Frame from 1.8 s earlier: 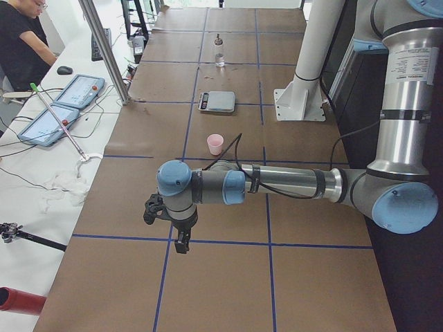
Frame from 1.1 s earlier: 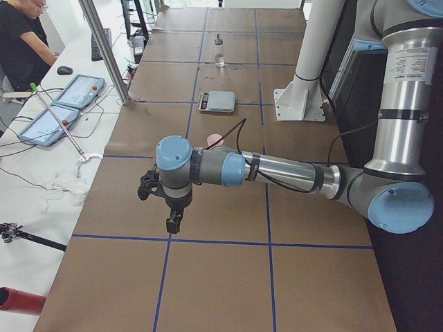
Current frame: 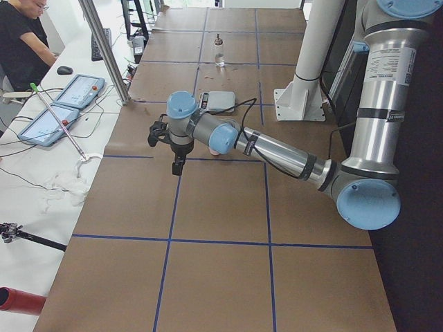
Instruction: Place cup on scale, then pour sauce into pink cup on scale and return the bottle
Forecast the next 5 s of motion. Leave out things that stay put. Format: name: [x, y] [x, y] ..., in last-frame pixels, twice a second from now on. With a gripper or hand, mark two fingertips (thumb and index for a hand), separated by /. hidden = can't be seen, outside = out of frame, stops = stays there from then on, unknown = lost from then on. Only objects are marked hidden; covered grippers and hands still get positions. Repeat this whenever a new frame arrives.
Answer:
pink cup: [215, 144] [215, 144] [215, 144] [215, 144] [215, 144] [215, 144] [216, 143] [215, 134] [214, 110] [212, 87] [214, 89]
robot's left gripper: [179, 174]/[186, 154] [197, 159]/[197, 141] [211, 156]/[208, 140] [218, 151]/[214, 136] [221, 152]/[217, 138] [219, 154]/[216, 141] [219, 153]/[217, 146] [219, 143]/[219, 143] [215, 112]/[215, 112] [216, 90]/[216, 90] [220, 92]/[220, 91]

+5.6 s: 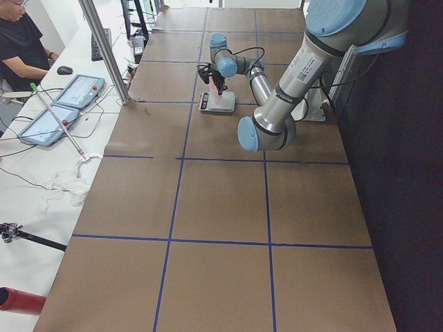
robot's left gripper: [221, 95]/[220, 95] [222, 97]/[220, 95] [227, 96]/[221, 85] [226, 90]/[221, 78] [218, 93]/[215, 79] [205, 96]/[205, 81] [189, 114]/[195, 100] [160, 144]/[175, 132] [150, 162]/[168, 150] [147, 173]/[167, 161] [146, 178]/[166, 166]
robot's right gripper: [212, 3]/outside [212, 3]/outside [211, 3]/outside outside [222, 11]/[223, 7] [228, 33]/[229, 28] [231, 39]/[231, 34] [230, 47]/[229, 40] [228, 51]/[227, 44] [225, 56]/[225, 48] [225, 59]/[224, 51]

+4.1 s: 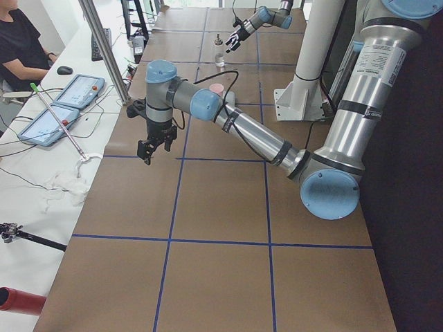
clear sauce bottle: [219, 52] [219, 52] [219, 52] [219, 52] [219, 52] [219, 52] [219, 52] [219, 52] [219, 51] [216, 49] [212, 45]
robot's left gripper: [149, 163]/[167, 151] [147, 175]/[166, 163] [146, 179]/[165, 166] [145, 179]/[165, 166] [145, 178]/[165, 166] [145, 178]/[164, 166] [145, 178]/[165, 166] [145, 177]/[165, 165] [145, 177]/[165, 164] [145, 176]/[165, 164] [149, 185]/[169, 172]
robot's right gripper: [227, 52]/[227, 45] [225, 57]/[225, 49] [225, 60]/[224, 52] [224, 60]/[224, 51] [223, 59]/[222, 51] [220, 60]/[220, 51] [219, 60]/[219, 51] [219, 59]/[219, 50] [218, 59]/[217, 51] [214, 56]/[215, 50] [211, 53]/[210, 48]

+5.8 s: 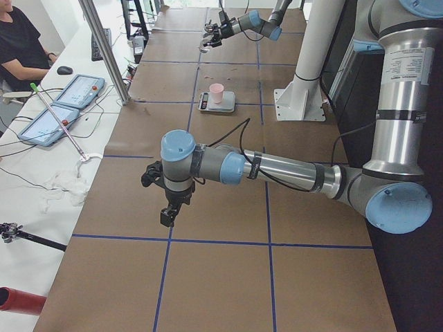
clear sauce bottle: [206, 39] [206, 43] [206, 47] [207, 51] [207, 55] [207, 56] [206, 56] [206, 54] [206, 51] [207, 53] [207, 55]
hand on the left: outside outside outside outside [52, 54]/[57, 58] [60, 60]/[65, 64] [66, 64]/[71, 69] [65, 65]/[71, 68] [66, 65]/[72, 68] [64, 65]/[70, 67] [62, 64]/[68, 67]
robot's left gripper: [172, 227]/[187, 206] [173, 233]/[187, 212] [173, 235]/[188, 213] [174, 237]/[188, 215] [171, 245]/[186, 224] [170, 248]/[185, 227] [170, 248]/[185, 227] [170, 248]/[185, 227] [170, 248]/[185, 226] [170, 246]/[185, 224] [171, 244]/[185, 223]
robot's right gripper: [204, 45]/[202, 37] [202, 47]/[200, 37] [203, 57]/[201, 45] [203, 59]/[200, 48] [202, 60]/[200, 50] [203, 61]/[201, 53] [203, 59]/[201, 51] [202, 55]/[200, 49] [202, 50]/[201, 45] [203, 49]/[202, 44] [203, 53]/[202, 47]

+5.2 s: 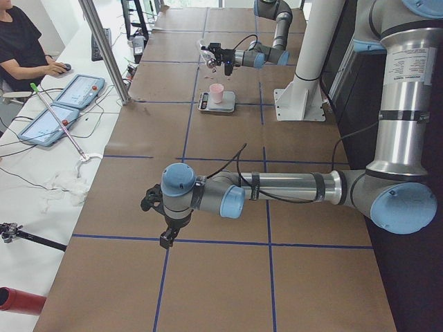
clear sauce bottle: [207, 56] [207, 55] [208, 54] [208, 51] [208, 44] [208, 39] [210, 38] [211, 40] [213, 42] [215, 44] [217, 47]
black computer mouse: [64, 67] [71, 62] [78, 58] [83, 54] [81, 55] [80, 56] [82, 56] [85, 55] [85, 55] [86, 56] [82, 57]
hand on the left: [62, 64]/[67, 66] [59, 66]/[65, 68] [57, 67]/[62, 70] [55, 67]/[60, 71] [55, 66]/[61, 70] [56, 65]/[61, 69] [57, 65]/[62, 69] [60, 64]/[66, 67] [71, 59]/[77, 62] [82, 54]/[87, 56] [80, 53]/[86, 55]
robot's left gripper: [170, 244]/[185, 222] [170, 243]/[185, 222] [170, 243]/[185, 222] [169, 243]/[184, 222] [169, 242]/[184, 221] [169, 239]/[184, 218] [168, 236]/[183, 215] stops
robot's right gripper: [203, 57]/[202, 49] [203, 62]/[202, 52] [204, 63]/[202, 52] [206, 59]/[204, 47] [206, 51]/[205, 42] [206, 47]/[206, 40] [208, 45]/[209, 38] [208, 46]/[211, 40] [210, 46]/[212, 40] [213, 50]/[215, 45] [216, 55]/[218, 49]

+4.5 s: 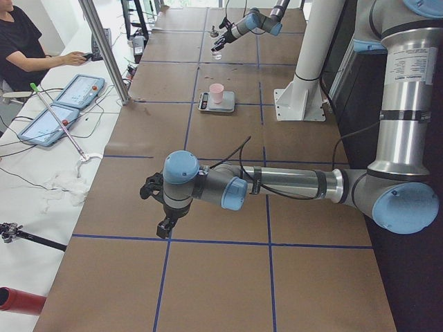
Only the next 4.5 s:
clear sauce bottle: [215, 44] [217, 47] [218, 50] stops
black computer mouse: [86, 56] [82, 57] [78, 57] [74, 60] [71, 64] [69, 68] stops
hand on the left: [83, 54]/[88, 56] [80, 53]/[86, 55] [77, 53]/[84, 54] [72, 53]/[78, 53] [69, 57]/[75, 58] [68, 62]/[74, 65] stops
robot's right gripper: [213, 51]/[216, 45] [216, 55]/[218, 49] [216, 57]/[218, 51] [217, 57]/[219, 51] [217, 57]/[219, 49] [220, 60]/[223, 51] [225, 60]/[227, 51] [231, 58]/[232, 49] [240, 53]/[241, 44] [247, 42]/[248, 33]

